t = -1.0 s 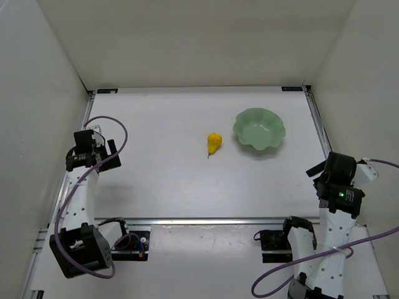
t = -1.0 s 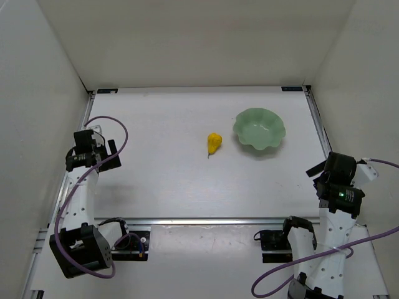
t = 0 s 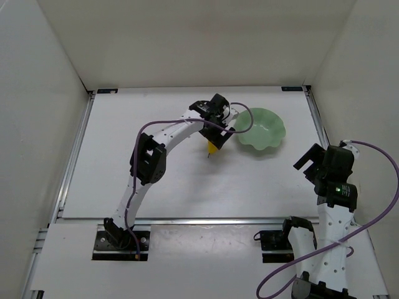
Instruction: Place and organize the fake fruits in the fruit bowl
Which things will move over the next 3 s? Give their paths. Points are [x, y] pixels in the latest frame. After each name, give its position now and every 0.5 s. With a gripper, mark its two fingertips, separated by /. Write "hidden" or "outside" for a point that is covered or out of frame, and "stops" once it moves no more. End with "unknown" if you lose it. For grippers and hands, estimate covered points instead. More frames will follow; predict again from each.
yellow fake pear: [214, 143] [214, 140] [241, 122] [256, 133] [259, 123] stops
left gripper: [221, 145]/[207, 135] [220, 142]/[209, 134] [245, 126]/[235, 118] [262, 137]/[251, 127] [252, 99]/[224, 73] [153, 158]/[122, 143] [128, 165]/[94, 160]
right gripper: [295, 167]/[306, 176] [296, 169]/[307, 177] [296, 169]/[306, 177] [306, 166]/[316, 176] [302, 170]/[313, 179] [303, 164]/[313, 173] [302, 163]/[313, 172]

